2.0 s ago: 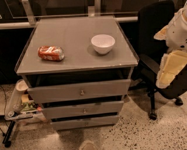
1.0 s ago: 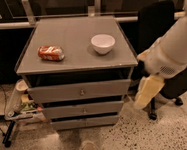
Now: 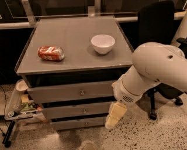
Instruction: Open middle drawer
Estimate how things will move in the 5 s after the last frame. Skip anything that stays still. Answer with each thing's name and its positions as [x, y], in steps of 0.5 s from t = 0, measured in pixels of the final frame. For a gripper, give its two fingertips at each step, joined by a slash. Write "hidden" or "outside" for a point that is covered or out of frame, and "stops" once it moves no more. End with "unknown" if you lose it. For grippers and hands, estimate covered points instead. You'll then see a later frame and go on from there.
robot gripper with yellow fingers: [112, 85]/[108, 127] [109, 93]/[106, 135] [103, 102]/[99, 140] [99, 106]/[94, 140] [98, 104]/[93, 135] [97, 101]/[93, 130] [97, 100]/[93, 129] [98, 100]/[93, 129] [98, 101]/[93, 128] [100, 100]/[95, 126] [102, 99]/[96, 124]

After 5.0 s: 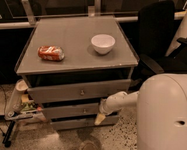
gray wooden drawer: [82, 105] [82, 105] [82, 105] [82, 106] [82, 106] [82, 107] [82, 107] [82, 108] [82, 109] [82, 110] [83, 111]
robot gripper with yellow fingers: [102, 99]/[96, 124] [102, 100]/[97, 123] [102, 101]/[97, 120] [102, 103]/[98, 114] [101, 105]/[99, 111] [101, 105]/[99, 111] [101, 105]/[100, 111] [101, 106]/[100, 112] [101, 107]/[100, 113] [102, 109]/[101, 115] [103, 110]/[101, 116]

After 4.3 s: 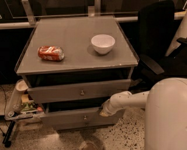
gray wooden drawer: [82, 110] [83, 111] [83, 111] [83, 112] [83, 113] [83, 114] [83, 114] [83, 115] [83, 116] stops
robot gripper with yellow fingers: [102, 108]/[101, 114] [102, 110]/[101, 115] [103, 111]/[101, 117] [103, 112]/[101, 118] [104, 113]/[102, 119] [104, 115]/[102, 121] [105, 115]/[102, 122] [105, 116]/[102, 123] [105, 118]/[103, 125] [105, 119]/[103, 126] [106, 120]/[103, 127]

